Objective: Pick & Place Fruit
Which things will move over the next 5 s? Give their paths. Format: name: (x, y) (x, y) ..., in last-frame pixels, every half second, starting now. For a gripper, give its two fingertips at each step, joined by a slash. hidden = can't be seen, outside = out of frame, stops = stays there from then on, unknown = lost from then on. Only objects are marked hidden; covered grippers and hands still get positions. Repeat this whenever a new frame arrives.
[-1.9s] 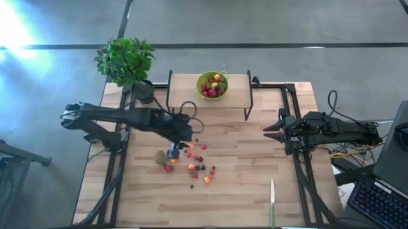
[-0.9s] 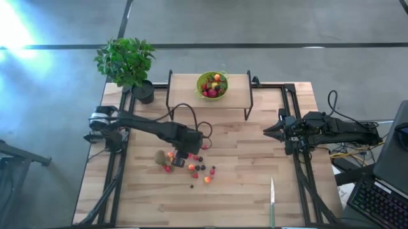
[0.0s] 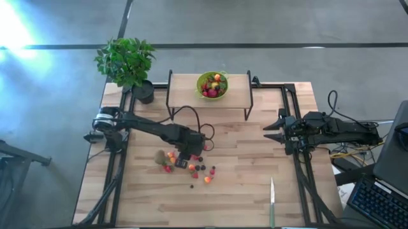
red raspberry: hidden hidden hidden hidden (197, 155) hidden (225, 90) (219, 80) stops
robot's left gripper: (191, 153)/(190, 158) (191, 153)/(189, 158) (191, 153)/(189, 159) (190, 154)/(189, 158) (190, 153)/(189, 157) (209, 134)/(208, 139) (228, 95)/(228, 99) (214, 79)/(215, 82) (211, 82)/(213, 85) (210, 81)/(212, 89) (195, 118)/(195, 127)

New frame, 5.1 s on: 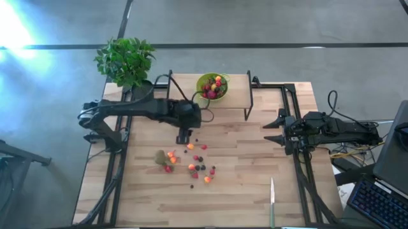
yellow-red cherry: (190, 146) (190, 146) hidden hidden hidden hidden hidden hidden (221, 87) (217, 83) hidden
robot's left gripper: (193, 121)/(192, 130) (189, 135)/(188, 143) (191, 142)/(190, 150) (192, 145)/(191, 153) (192, 146)/(191, 152) (192, 146)/(191, 151) (201, 140)/(200, 145) (224, 111)/(224, 117) (222, 84)/(223, 89) (213, 78)/(216, 83) (210, 78)/(212, 82)

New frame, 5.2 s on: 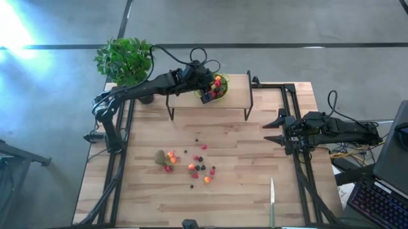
robot's left gripper: (210, 78)/(212, 83) (209, 77)/(213, 85) (214, 91)/(215, 101) (204, 119)/(203, 128) (195, 142)/(193, 150) (194, 160)/(190, 168) (195, 162)/(191, 170) (195, 164)/(190, 171) (194, 164)/(190, 171) (194, 166)/(191, 170) (190, 163)/(188, 167)

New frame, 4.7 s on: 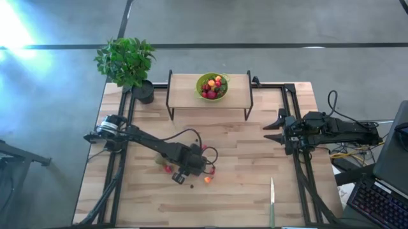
robot's left gripper: (193, 165)/(191, 169) (188, 153)/(186, 157) (193, 148)/(191, 152) (191, 162)/(189, 166) (189, 162)/(187, 166) (187, 160)/(184, 167) (188, 159)/(185, 166) (189, 159)/(186, 166) (186, 160)/(184, 163) (188, 142)/(187, 146) (215, 130)/(214, 134)

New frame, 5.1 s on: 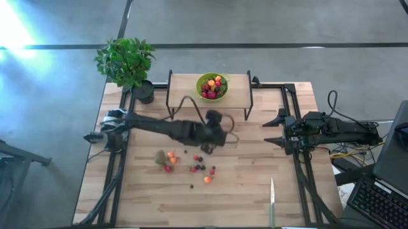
robot's left gripper: (220, 125)/(219, 130) (227, 89)/(229, 94) (209, 77)/(211, 81) (204, 79)/(206, 83) (202, 81)/(204, 85) (203, 79)/(205, 87) (207, 102)/(208, 111) (204, 138)/(202, 147) (196, 161)/(192, 169) (194, 165)/(190, 172) (195, 165)/(191, 172)

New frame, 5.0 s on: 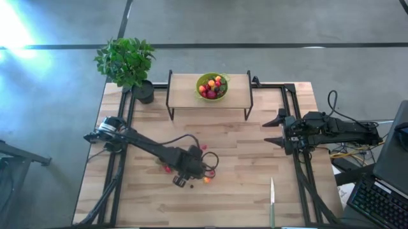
red strawberry: hidden hidden hidden hidden hidden hidden (225, 116) (216, 79) (210, 78) (208, 81) (208, 83)
robot's left gripper: (195, 165)/(191, 172) (196, 165)/(193, 172) (196, 166)/(192, 173) (196, 168)/(193, 174) (196, 168)/(193, 174) (212, 157)/(209, 164) (228, 108)/(228, 115) (213, 74)/(217, 80) (205, 74)/(209, 80) (204, 76)/(207, 81) (203, 77)/(207, 83)

